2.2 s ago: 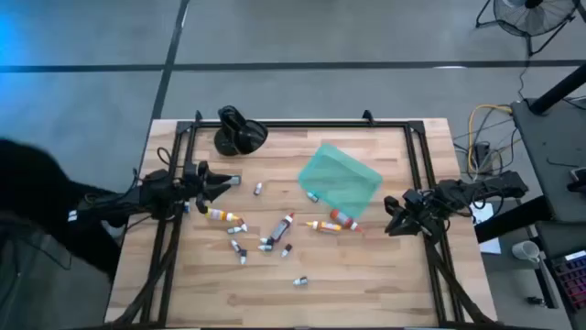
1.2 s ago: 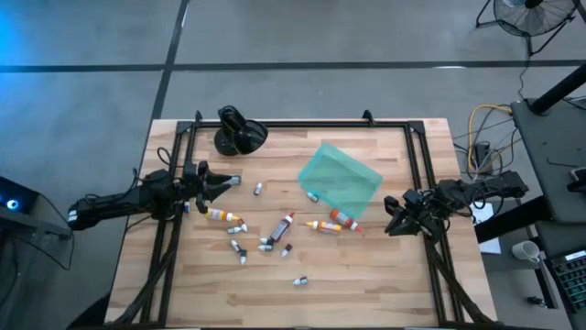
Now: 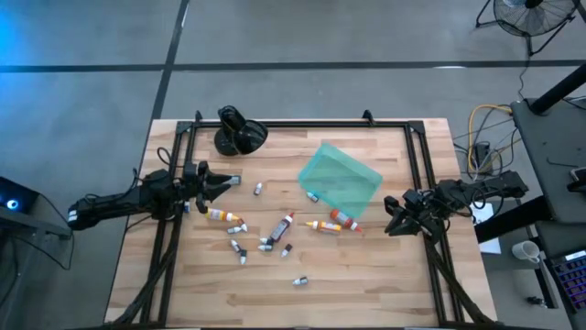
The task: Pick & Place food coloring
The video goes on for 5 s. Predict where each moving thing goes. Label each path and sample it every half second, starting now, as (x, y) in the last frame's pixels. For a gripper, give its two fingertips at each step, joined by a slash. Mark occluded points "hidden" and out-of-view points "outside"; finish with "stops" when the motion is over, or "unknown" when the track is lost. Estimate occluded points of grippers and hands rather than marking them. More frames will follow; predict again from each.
robot's left gripper: (232, 179)/(232, 185) (232, 179)/(232, 185) (232, 179)/(232, 185) (232, 182)/(231, 182) (230, 174)/(228, 173) (223, 167)/(219, 166) (221, 159)/(215, 159) (244, 184)/(240, 183) (252, 197)/(251, 198) stops
robot's right gripper: (389, 235)/(386, 232) (389, 235)/(386, 232) (389, 235)/(385, 232) (376, 187)/(375, 185) (380, 169)/(380, 169) (387, 160)/(387, 160) (386, 174)/(384, 173) (368, 183)/(366, 182) (366, 170)/(371, 167) (355, 165)/(363, 157) (347, 167)/(353, 159)

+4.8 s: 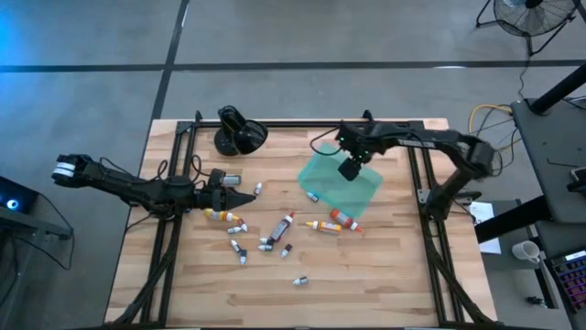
green plastic tray: (340, 180) (339, 173) (338, 167) stops
robot's right gripper: (351, 166)/(358, 158) (346, 156)/(347, 152) (332, 142)/(332, 140) (335, 140)/(337, 129) (350, 179)/(354, 166) (369, 233)/(374, 221) (359, 241)/(364, 228) (355, 232)/(361, 220) (352, 229)/(357, 218) (350, 226)/(355, 215) (352, 224)/(354, 218)

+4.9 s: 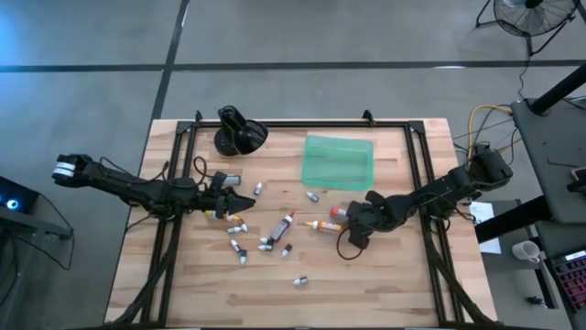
red food coloring bottle: (346, 216) (348, 215) hidden (363, 176) (363, 177) (363, 179) (364, 179) (364, 180) hidden hidden (364, 180)
robot's left gripper: (255, 201)/(254, 203) (255, 201)/(254, 203) (255, 201)/(255, 203) (255, 201)/(255, 202) (255, 201)/(255, 202) (255, 202)/(254, 203) (254, 208)/(253, 210) (254, 208)/(253, 210) (254, 207)/(253, 209) (253, 215)/(252, 216) (251, 220)/(251, 222)
robot's right gripper: (353, 223)/(355, 218) (358, 223)/(360, 217) (379, 180)/(383, 174) (368, 182)/(373, 179) (355, 184)/(362, 182) (360, 184)/(367, 184) (362, 185)/(372, 184) (365, 184)/(376, 181) (326, 222)/(326, 210) (321, 233)/(324, 222) (314, 234)/(317, 223)

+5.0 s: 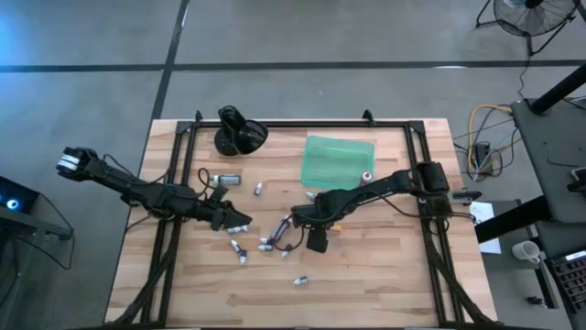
orange food coloring bottle: (325, 226) (325, 226) (320, 218) (323, 212) (325, 212) (322, 216) (321, 219) (321, 221) hidden hidden hidden
robot's right gripper: (314, 234)/(317, 223) (314, 232)/(315, 224) (306, 218)/(308, 213) (318, 207)/(323, 203) (319, 208)/(325, 205) (315, 210)/(322, 207) (315, 215)/(321, 211) (311, 221)/(320, 213) (318, 236)/(328, 222) (325, 229)/(329, 211) (324, 225)/(322, 207)

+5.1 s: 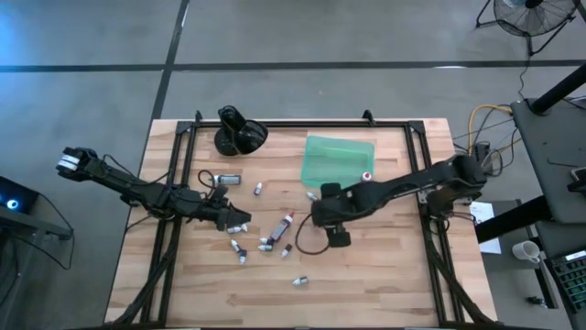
robot's right gripper: (325, 228)/(322, 210) (321, 228)/(318, 212) (321, 227)/(318, 215) (319, 226)/(317, 215) (319, 224)/(318, 215) (337, 206)/(337, 199) (360, 151)/(364, 146) (363, 159)/(366, 155) (365, 151)/(369, 147) (369, 153)/(376, 147) (366, 148)/(375, 137)

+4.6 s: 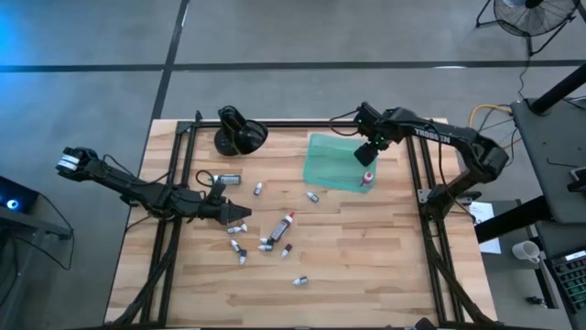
yellow food coloring bottle: hidden hidden (221, 215) (221, 215) hidden hidden hidden hidden hidden (235, 186) (238, 192)
robot's left gripper: (251, 211)/(252, 212) (251, 210)/(252, 211) (251, 201)/(253, 202) (235, 209)/(238, 216) (232, 216)/(233, 224) (231, 214)/(231, 222) (233, 216)/(233, 223) (229, 217)/(229, 223) (244, 189)/(248, 193) (241, 177)/(246, 179) (240, 182)/(245, 184)
robot's right gripper: (369, 152)/(376, 145) (363, 148)/(371, 137) (348, 175)/(353, 162) (347, 182)/(353, 169) (349, 183)/(354, 170) (350, 184)/(354, 171) (350, 185)/(354, 171) (350, 184)/(354, 171) (346, 183)/(351, 170) (336, 179)/(342, 167) (336, 177)/(342, 165)

